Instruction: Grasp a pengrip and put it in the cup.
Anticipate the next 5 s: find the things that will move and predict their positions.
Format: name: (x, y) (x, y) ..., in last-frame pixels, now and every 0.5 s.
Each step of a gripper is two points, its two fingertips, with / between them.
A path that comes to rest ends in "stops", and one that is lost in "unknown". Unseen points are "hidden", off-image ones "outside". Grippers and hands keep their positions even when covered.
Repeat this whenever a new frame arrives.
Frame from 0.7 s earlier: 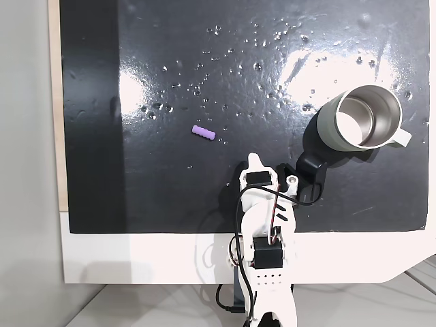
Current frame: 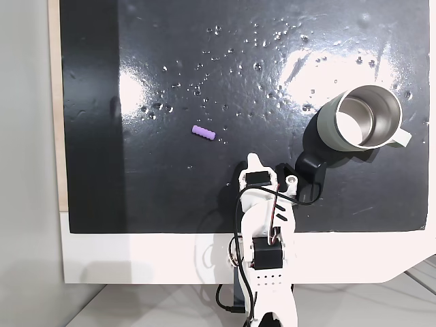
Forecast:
purple pen grip: (204, 133) (204, 133) (204, 133) hidden hidden hidden hidden (296, 113) (346, 117) (366, 118) (347, 117)
gripper: (256, 155)/(256, 155) (249, 150)/(249, 149) (216, 142)/(220, 126) (202, 139)/(211, 110) (202, 138)/(211, 111) (202, 136)/(202, 134) (216, 130)/(217, 129) (296, 115)/(297, 114) (358, 122)/(359, 121) (378, 118)/(379, 117) (374, 123)/(405, 81)

